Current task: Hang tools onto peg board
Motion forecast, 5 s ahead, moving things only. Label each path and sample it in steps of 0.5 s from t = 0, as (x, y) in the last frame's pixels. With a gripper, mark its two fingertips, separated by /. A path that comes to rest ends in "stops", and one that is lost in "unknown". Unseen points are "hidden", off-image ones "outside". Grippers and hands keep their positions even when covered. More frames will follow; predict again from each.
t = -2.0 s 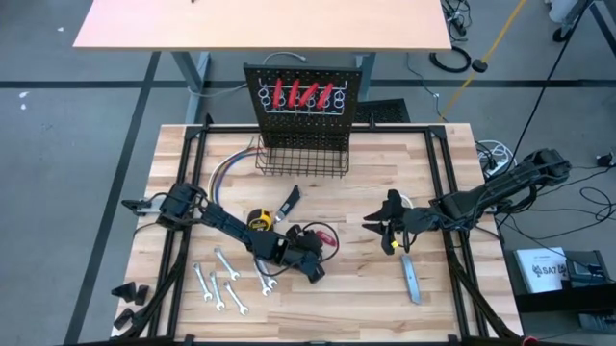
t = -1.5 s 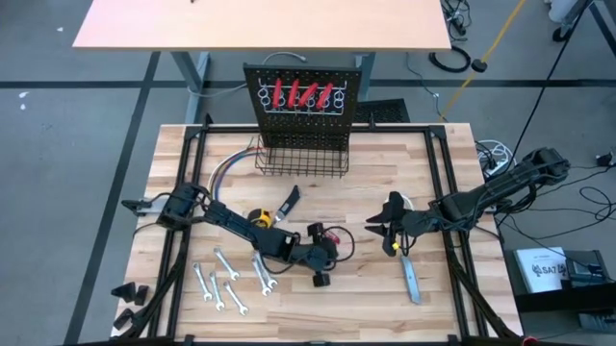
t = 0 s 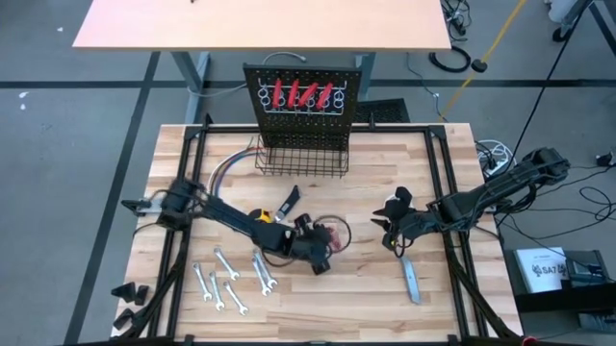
red T-handle hex key: (330, 238) (354, 184) (358, 176) (362, 176) (365, 189) (369, 203) (372, 211) (372, 214) (372, 216) (370, 219) (368, 222)
robot's left gripper: (330, 237)/(330, 237) (352, 181)/(352, 181) (339, 109)/(339, 109) (363, 201)/(363, 201) (369, 211)/(369, 211) (369, 211)/(369, 211) (369, 211)/(369, 211) (370, 214)/(370, 214) (371, 221)/(371, 221) (369, 226)/(369, 226) (368, 228)/(368, 228)
robot's right gripper: (371, 219)/(373, 214) (371, 219)/(373, 214) (371, 215)/(373, 210) (362, 228)/(363, 221) (361, 235)/(362, 227) (358, 229)/(358, 222) (352, 230)/(353, 224) (354, 226)/(354, 226) (359, 229)/(359, 229) (360, 232)/(360, 232) (360, 235)/(360, 235)

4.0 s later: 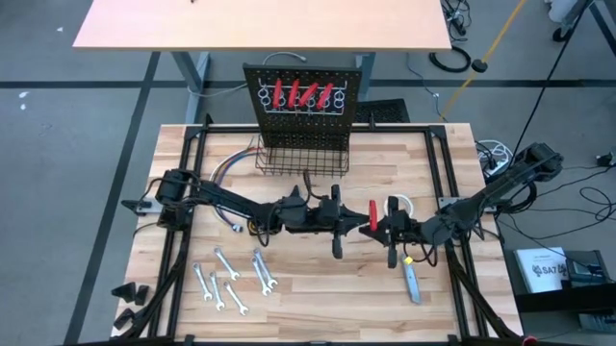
red T-handle hex key: (372, 216) (370, 219) (368, 222) (357, 189) (344, 149) (342, 112) (341, 82) (341, 79) (343, 82) (345, 85) (347, 87)
robot's left gripper: (371, 221)/(371, 221) (369, 226)/(369, 226) (368, 228)/(368, 228) (364, 222)/(364, 222) (345, 153)/(345, 153) (337, 88)/(337, 88) (340, 79)/(340, 79) (340, 76)/(340, 76) (343, 83)/(343, 83) (343, 86)/(344, 86) (342, 86)/(347, 90)
robot's right gripper: (359, 229)/(359, 229) (360, 232)/(360, 232) (360, 235)/(360, 235) (364, 235)/(365, 226) (378, 233)/(379, 224) (378, 232)/(379, 224) stops

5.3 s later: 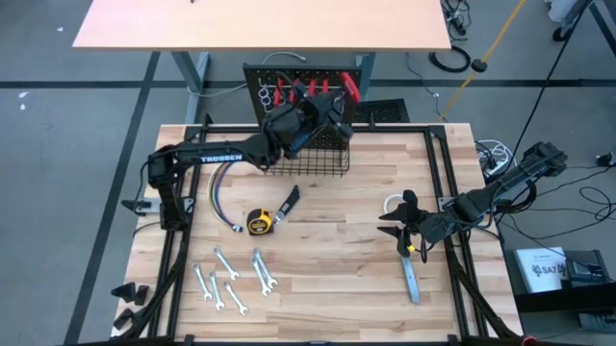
robot's left gripper: (344, 86)/(348, 90) (341, 86)/(346, 89) (338, 91)/(343, 94) (340, 100)/(344, 104) (339, 124)/(343, 129) (298, 194)/(300, 200) (266, 239)/(268, 245) (247, 200)/(249, 206) (267, 228)/(267, 233) (263, 252)/(263, 256) (264, 263)/(265, 267)
robot's right gripper: (377, 228)/(379, 219) (377, 228)/(379, 219) (377, 228)/(379, 219) (377, 228)/(379, 219) (377, 228)/(379, 219) (377, 228)/(379, 219) (372, 218)/(376, 209) (356, 223)/(359, 214) (335, 221)/(338, 213) (327, 233)/(329, 226) (318, 240)/(320, 232)

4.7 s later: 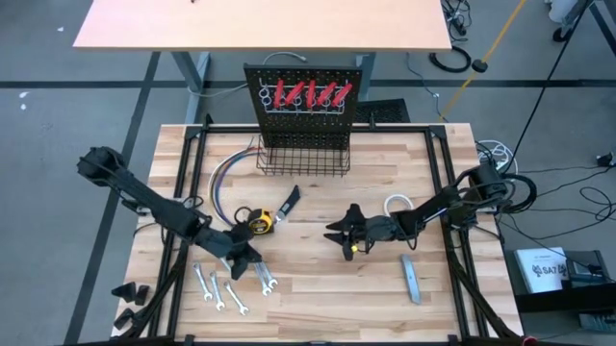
silver wrench: (265, 268) (265, 268) (265, 268) (265, 269) (269, 274) (275, 276) (280, 274) stops
robot's left gripper: (262, 258)/(262, 262) (264, 263)/(265, 267) (263, 268)/(263, 271) (263, 265)/(264, 268) (263, 263)/(264, 266) (279, 269)/(280, 273) (292, 268)/(292, 272) (304, 270)/(303, 275) (311, 273)/(310, 277) (311, 275)/(311, 280) (324, 269)/(323, 276)
robot's right gripper: (323, 235)/(325, 228) (319, 240)/(321, 233) (319, 240)/(321, 233) (319, 240)/(321, 233) (319, 240)/(321, 233) (319, 240)/(321, 233) (319, 242)/(321, 234) (320, 242)/(321, 235) (320, 242)/(321, 235) (316, 248)/(316, 240) (311, 258)/(310, 250)

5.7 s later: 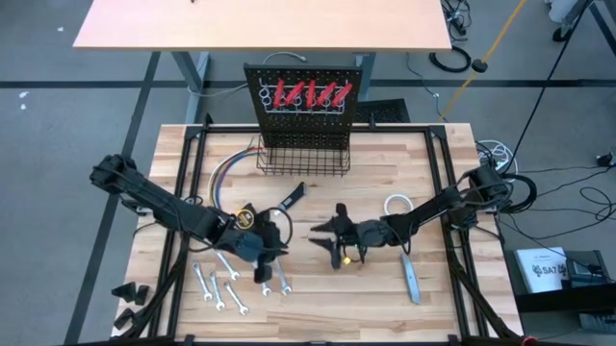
silver wrench: (280, 274) (280, 274) (286, 274) (301, 275) (316, 276) (317, 281) (318, 283) (319, 283) (316, 279) (311, 270) (308, 268)
robot's left gripper: (288, 247)/(289, 252) (290, 242)/(291, 247) (269, 232)/(271, 237) (269, 233)/(271, 239) (270, 237)/(271, 243) (271, 239)/(272, 245) (274, 247)/(274, 253) (275, 248)/(276, 254) (275, 248)/(275, 254) (275, 260)/(276, 266) (297, 288)/(296, 293)
robot's right gripper: (308, 237)/(310, 228) (304, 253)/(305, 245) (281, 272)/(285, 265) (304, 267)/(306, 264) (320, 266)/(320, 266) (308, 285)/(308, 285) (300, 276)/(300, 276) (297, 273)/(297, 273) (299, 270)/(299, 270) (311, 248)/(311, 248) (306, 249)/(306, 249)

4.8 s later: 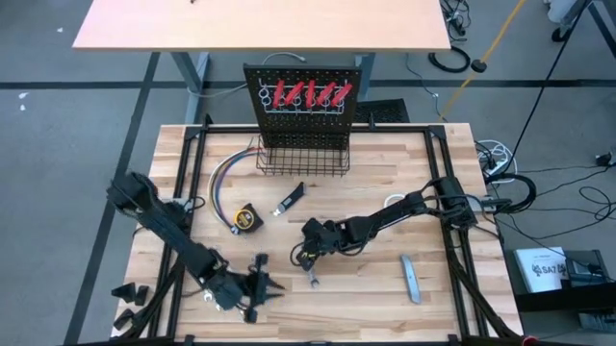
robot's left gripper: (287, 290)/(286, 296) (302, 283)/(302, 288) (304, 264)/(300, 273) (304, 265)/(297, 272) (304, 266)/(298, 272) (302, 264)/(297, 271) (307, 277)/(302, 284) (309, 277)/(304, 284) (309, 278)/(305, 284) (306, 283)/(306, 284) (302, 287)/(302, 287)

